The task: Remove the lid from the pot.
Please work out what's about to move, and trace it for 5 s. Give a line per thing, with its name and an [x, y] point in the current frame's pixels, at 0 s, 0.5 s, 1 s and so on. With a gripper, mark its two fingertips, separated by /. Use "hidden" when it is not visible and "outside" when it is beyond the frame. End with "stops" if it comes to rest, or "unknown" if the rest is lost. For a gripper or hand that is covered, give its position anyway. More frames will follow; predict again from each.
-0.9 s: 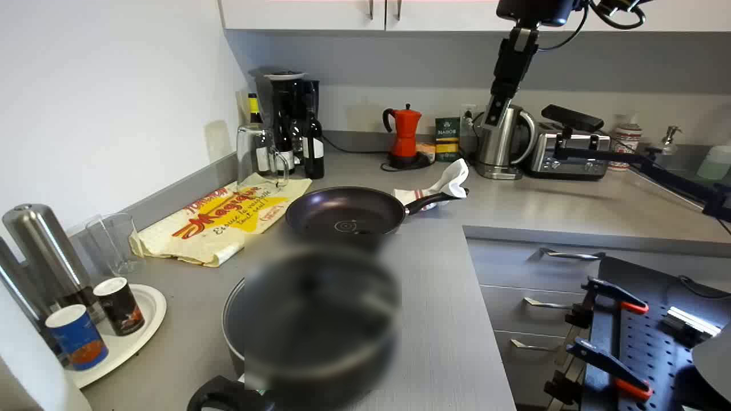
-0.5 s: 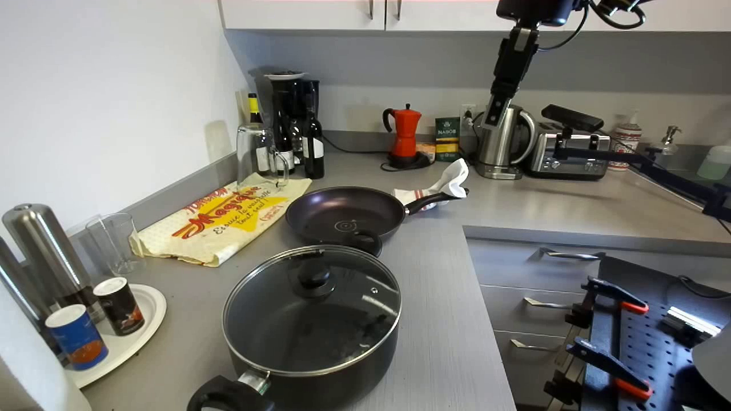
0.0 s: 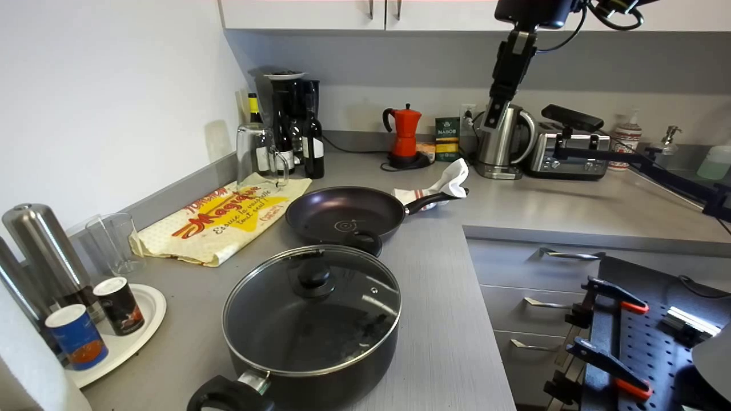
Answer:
glass lid with black knob: [312, 308] [312, 308] [312, 308] [312, 308] [312, 308] [312, 308] [312, 308] [310, 309] [308, 302] [306, 264] [343, 220]
gripper: [491, 116]/[486, 131] [465, 137]/[458, 155] [418, 162]/[410, 186] [378, 185]/[370, 213] [348, 214]/[339, 246] [333, 244]/[323, 283] [326, 263]/[318, 296] [325, 267]/[319, 289] [322, 262]/[316, 284] [321, 222]/[314, 242] [355, 189]/[348, 204]

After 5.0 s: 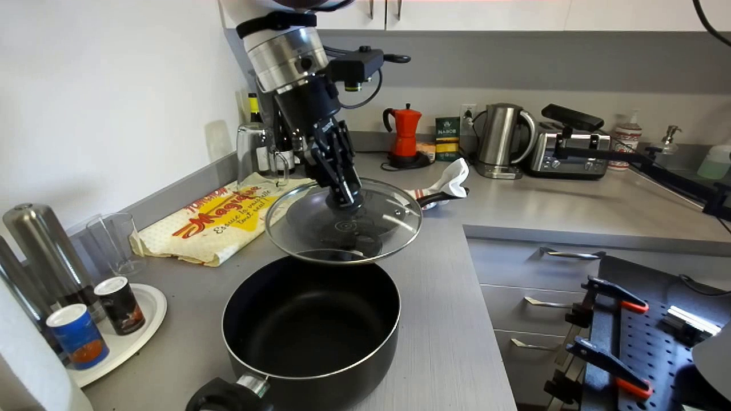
glass lid with black knob: [343, 220] [391, 214] [427, 219] [451, 231] [451, 252] [447, 276] [438, 288] [431, 289] stops
gripper: [355, 189]/[348, 204] [400, 186]/[393, 198] [437, 196]/[430, 207] [466, 205]/[458, 214] [463, 225]/[456, 235] [456, 252]/[450, 263] [444, 265]/[438, 277] [441, 266]/[434, 278] [440, 263]/[431, 279] [440, 257]/[428, 280] [441, 252]/[428, 274]

